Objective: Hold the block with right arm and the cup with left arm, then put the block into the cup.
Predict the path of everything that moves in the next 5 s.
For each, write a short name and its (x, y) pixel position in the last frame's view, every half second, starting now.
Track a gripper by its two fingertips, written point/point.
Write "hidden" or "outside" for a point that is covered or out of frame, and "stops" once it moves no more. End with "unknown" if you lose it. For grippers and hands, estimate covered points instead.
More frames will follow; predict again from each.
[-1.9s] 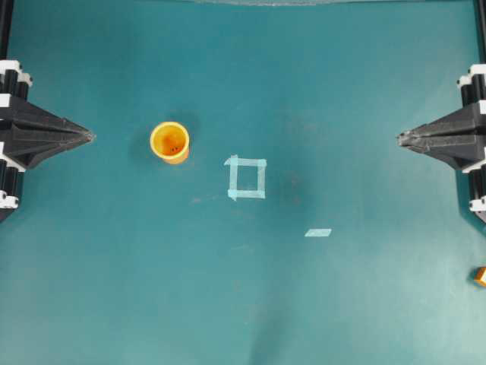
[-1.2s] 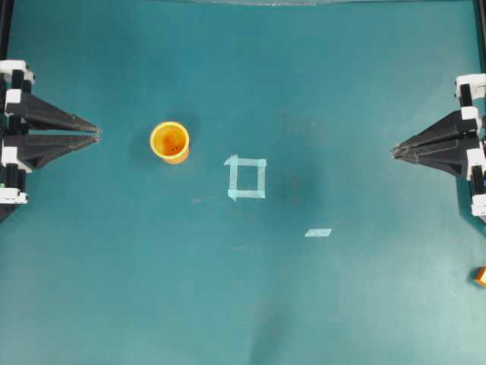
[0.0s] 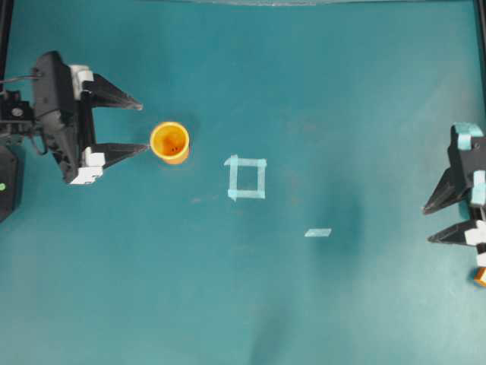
orange cup: (170, 142) (170, 142) (175, 143) (180, 144) (185, 145) (191, 148) (211, 161) (233, 169) (238, 171) stops
orange block: (483, 277) (483, 277) (483, 277) (483, 277) (483, 277) (483, 277) (483, 276) (482, 275) (484, 273) (484, 275) (449, 250)
left gripper: (143, 106)/(150, 147) (142, 124)/(150, 160) (158, 125)/(168, 162) (175, 126)/(187, 164) (191, 128)/(205, 166) (197, 130)/(210, 169) (216, 143)/(230, 184) (237, 150)/(248, 193) (241, 151)/(252, 195) stops
right gripper: (423, 211)/(428, 240) (431, 236)/(436, 265) (444, 246)/(449, 275) (458, 255)/(462, 284) (471, 264)/(475, 293) (472, 264)/(476, 293) (477, 263)/(483, 289) (478, 263)/(481, 288) (481, 263)/(484, 286) (481, 265)/(484, 288) (446, 239)/(448, 262)

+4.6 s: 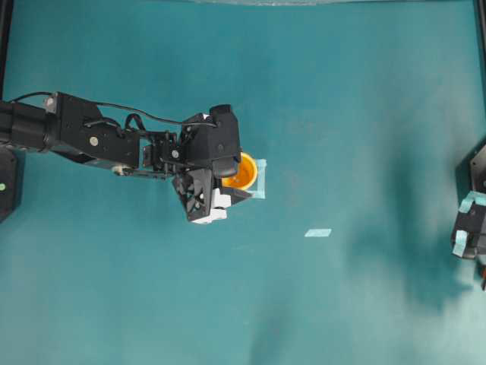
orange cup: (238, 171) (238, 171) (238, 171) (253, 169) stops
orange block: (484, 276) (440, 243) (394, 211) (324, 166) (269, 158) (260, 159) (262, 165) (261, 165) stops
left gripper: (241, 152)/(253, 195) (241, 152)/(253, 195) (241, 151)/(253, 195) (257, 149)/(269, 193) stops
right gripper: (481, 265)/(484, 288) (437, 232)/(438, 255) (393, 200)/(390, 222) (323, 155)/(320, 178) (267, 145)/(265, 170) (258, 143)/(254, 172) (256, 139)/(251, 177) (256, 139)/(251, 177) (254, 138)/(251, 174) stops

